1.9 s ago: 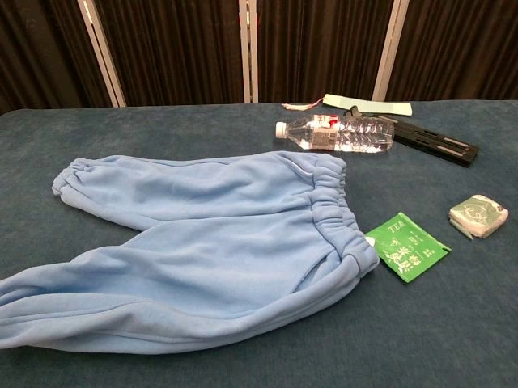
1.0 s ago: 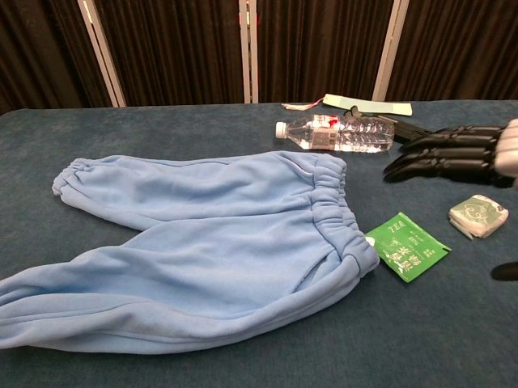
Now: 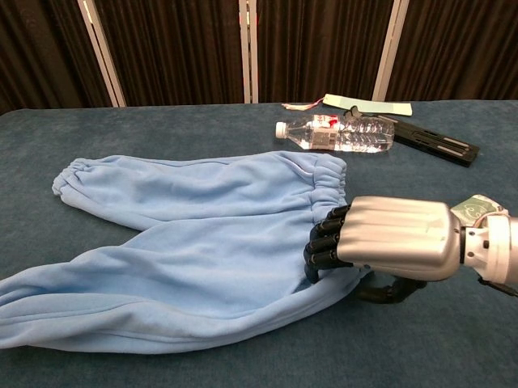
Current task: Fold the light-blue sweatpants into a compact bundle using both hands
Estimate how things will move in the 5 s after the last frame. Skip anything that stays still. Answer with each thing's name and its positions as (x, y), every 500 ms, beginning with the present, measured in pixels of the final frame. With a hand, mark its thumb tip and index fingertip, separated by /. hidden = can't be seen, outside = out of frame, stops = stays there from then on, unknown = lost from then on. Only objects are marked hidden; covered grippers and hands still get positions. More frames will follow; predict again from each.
light-blue sweatpants: (198, 253) (202, 253) (205, 252) (205, 251) (205, 250) (206, 233) (198, 202) (193, 185) (194, 180) (201, 185) (206, 191)
left robot hand: outside outside (1, 299)/(27, 238) (3, 350)/(53, 298) (15, 328)/(52, 295) (20, 243)/(39, 236) (38, 167)/(39, 155) (53, 131)/(45, 119) (63, 133)/(56, 121) (63, 147)/(71, 110) (59, 157)/(81, 95)
right robot hand: (357, 294)/(313, 281) (360, 288)/(328, 275) (360, 282)/(337, 268) (356, 277)/(334, 263) (352, 274)/(330, 260) (343, 241)/(326, 227) (325, 187)/(316, 173) (306, 157)/(302, 144) (300, 154)/(297, 140) (309, 155)/(294, 114) (347, 168)/(304, 101)

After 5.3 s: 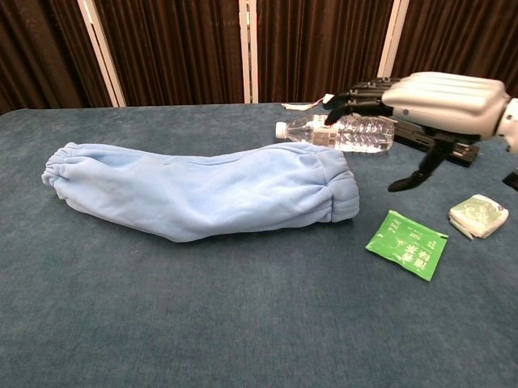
light-blue sweatpants: (206, 191) (206, 191) (206, 190) (206, 190) (206, 189) (229, 187) (312, 198) (338, 211) (301, 213) (271, 207) (255, 201)
right robot hand: (389, 189)/(326, 123) (370, 224)/(295, 172) (354, 231)/(283, 194) (350, 222)/(292, 196) (339, 215)/(295, 200) (363, 205)/(316, 194) (468, 213)/(424, 200) (491, 197)/(435, 189) (382, 168)/(325, 156) (294, 161)/(229, 128) (251, 167)/(160, 108)

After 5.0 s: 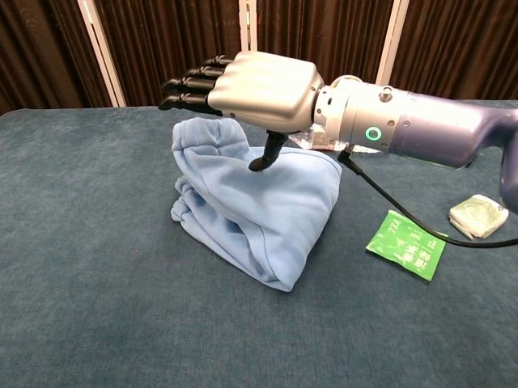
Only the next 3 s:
light-blue sweatpants: (255, 201) (255, 201) (250, 203) (245, 203) (246, 201) stops
right robot hand: (251, 167)/(160, 108) (239, 171)/(187, 128) (230, 181)/(188, 163) (215, 200)/(171, 187) (265, 153)/(213, 129) (336, 84)/(274, 44) outside

